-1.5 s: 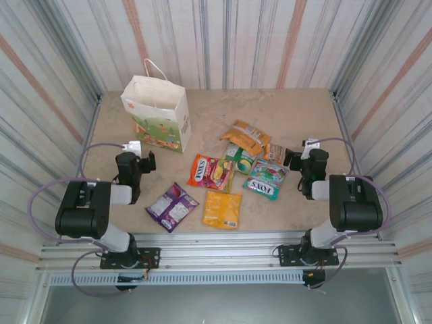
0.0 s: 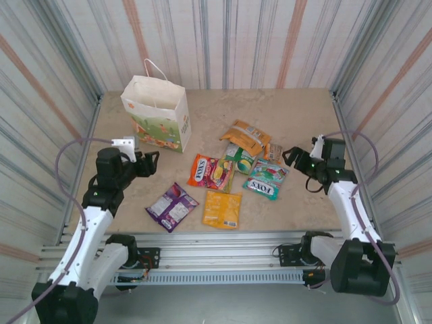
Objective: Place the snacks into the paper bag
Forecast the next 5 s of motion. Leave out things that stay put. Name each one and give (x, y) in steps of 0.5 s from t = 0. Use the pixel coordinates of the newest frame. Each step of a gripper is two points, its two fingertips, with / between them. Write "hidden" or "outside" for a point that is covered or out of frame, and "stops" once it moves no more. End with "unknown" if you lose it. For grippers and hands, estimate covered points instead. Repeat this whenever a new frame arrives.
teal Fox's candy packet: (266, 178) (265, 177) (265, 177) (265, 175) (261, 161) (245, 148) (238, 149) (234, 154) (231, 158) (226, 139) (206, 125)
robot's left gripper: (142, 153)/(158, 153) (157, 167)/(170, 167) (160, 167)/(173, 167) (162, 164)/(174, 165) (184, 162)/(195, 167) (213, 157)/(221, 166) (223, 147)/(226, 158) (223, 156)/(223, 159) (222, 159)/(222, 162) (208, 146)/(214, 159) (160, 151)/(175, 153)
robot's right gripper: (283, 154)/(301, 164) (279, 178)/(286, 186) (275, 176)/(279, 183) (276, 174)/(276, 174) (270, 159)/(270, 159) (255, 146)/(255, 146) (247, 149)/(247, 149) (247, 154)/(248, 150) (241, 168)/(243, 159) (240, 153)/(241, 152) (206, 107)/(206, 106)

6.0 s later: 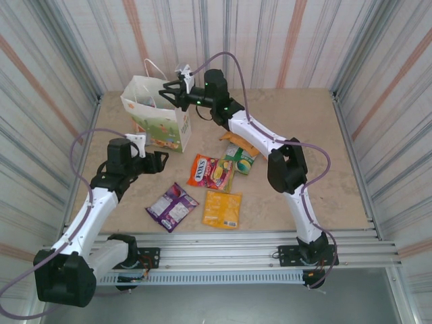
yellow snack packet: (222, 210) (222, 210) (222, 210) (222, 210) (222, 210) (222, 210) (222, 210) (222, 210) (220, 209) (219, 203) (221, 190)
robot's left gripper: (152, 155)/(167, 155) (156, 159)/(169, 159) (158, 161)/(173, 160) (156, 138)/(172, 136) (156, 136)/(172, 134) (165, 155)/(180, 154) (191, 190)/(202, 189) (198, 200)/(207, 197) (208, 203)/(214, 201) (214, 199)/(215, 199) (217, 181)/(218, 181)
robot's right gripper: (160, 93)/(164, 87) (175, 96)/(182, 89) (209, 141)/(218, 136) (228, 160)/(238, 157) (235, 162)/(245, 160) (239, 182)/(249, 185) (237, 200)/(247, 203) (234, 207)/(242, 209) (231, 208)/(236, 210) (229, 203)/(237, 206) (243, 182)/(254, 178)

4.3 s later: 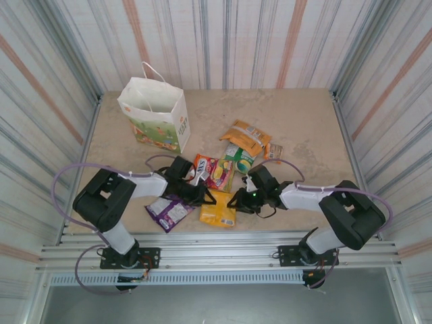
yellow snack packet: (219, 209) (219, 194) (225, 182) (228, 167) (227, 147) (223, 124) (181, 89) (158, 82) hidden hidden hidden
robot's left gripper: (212, 204)/(216, 203) (216, 188)/(217, 188) (220, 174)/(220, 175) (223, 171)/(223, 172) (221, 162)/(224, 172) (178, 148)/(191, 151) (148, 155)/(163, 151) (127, 139)/(145, 133) (123, 127)/(141, 120) (124, 125)/(141, 119) (134, 145)/(148, 138)
robot's right gripper: (228, 206)/(234, 208) (236, 187)/(245, 187) (249, 181)/(257, 174) (239, 185)/(242, 176) (241, 175)/(241, 174) (230, 132)/(231, 131) (188, 93)/(188, 92) (165, 88)/(166, 87) (161, 96)/(165, 90) (164, 99)/(170, 92) (186, 126)/(194, 123)

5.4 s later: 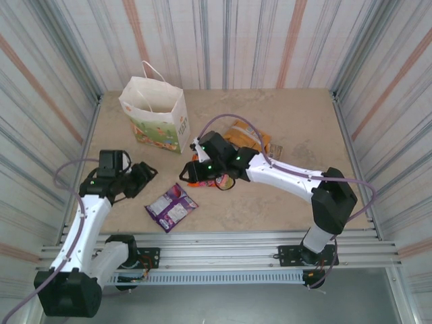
purple snack packet: (172, 207) (172, 207) (175, 207) (177, 205) (186, 192) (194, 179) (203, 166) (210, 176) (211, 179) (219, 170) (214, 136)
robot's left gripper: (145, 184)/(156, 172) (146, 217)/(157, 202) (155, 221)/(164, 207) (163, 213)/(168, 204) (166, 202)/(166, 200) (176, 182)/(177, 181) (192, 165)/(193, 166) (203, 174)/(204, 176) (203, 175)/(204, 177) (199, 163)/(204, 174) (170, 159)/(187, 164)
robot's right gripper: (182, 177)/(193, 176) (182, 194)/(194, 193) (186, 200)/(196, 200) (193, 202)/(200, 203) (196, 199)/(205, 199) (208, 178)/(220, 177) (226, 172)/(236, 159) (224, 180)/(230, 164) (216, 182)/(218, 174) (221, 174)/(221, 174) (229, 144)/(229, 144)

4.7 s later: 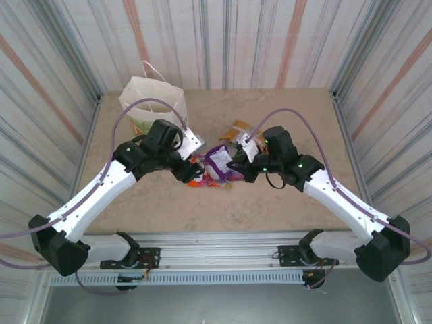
purple snack packet: (223, 163) (208, 118) (181, 85) (151, 78) hidden hidden hidden hidden hidden hidden hidden
robot's left gripper: (191, 158)/(202, 171) (156, 159)/(173, 157) (130, 142)/(141, 131) (124, 124)/(133, 112) (127, 120)/(134, 107) (128, 122)/(135, 109) (143, 144)/(150, 135) (177, 172)/(188, 167) (188, 175)/(198, 172) (191, 173)/(198, 171) (194, 174)/(200, 172)
robot's right gripper: (228, 166)/(228, 165) (224, 127)/(224, 126) (189, 81)/(189, 80) (159, 85)/(160, 84) (155, 90)/(160, 85) (158, 91)/(164, 84) (190, 126)/(199, 121) (227, 167)/(237, 169) (230, 176)/(240, 180) (227, 173)/(236, 177) (223, 172)/(231, 176)

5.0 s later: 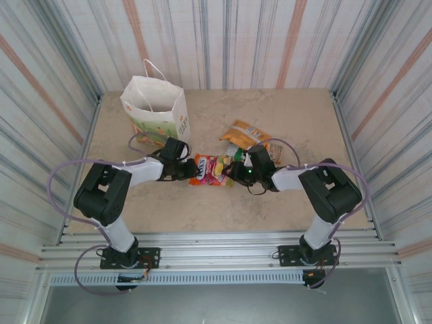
orange and pink Fox's candy packet: (212, 170) (213, 169) (217, 168) (222, 159) (209, 126) (187, 94) (162, 84) (152, 91) (158, 108) stops
robot's left gripper: (194, 174)/(200, 172) (195, 173)/(201, 171) (190, 173)/(200, 170) (172, 176)/(186, 171) (149, 169)/(161, 160) (134, 145)/(146, 135) (129, 134)/(141, 125) (128, 130)/(139, 121) (128, 129)/(140, 120) (139, 145)/(149, 137) (174, 172)/(186, 167)
robot's right gripper: (223, 172)/(232, 177) (216, 169)/(221, 172) (221, 170)/(223, 171) (229, 165)/(231, 166) (221, 138)/(224, 138) (191, 98)/(194, 97) (165, 81)/(167, 79) (156, 88)/(160, 84) (156, 88)/(161, 83) (180, 108)/(187, 102) (214, 151)/(222, 148)

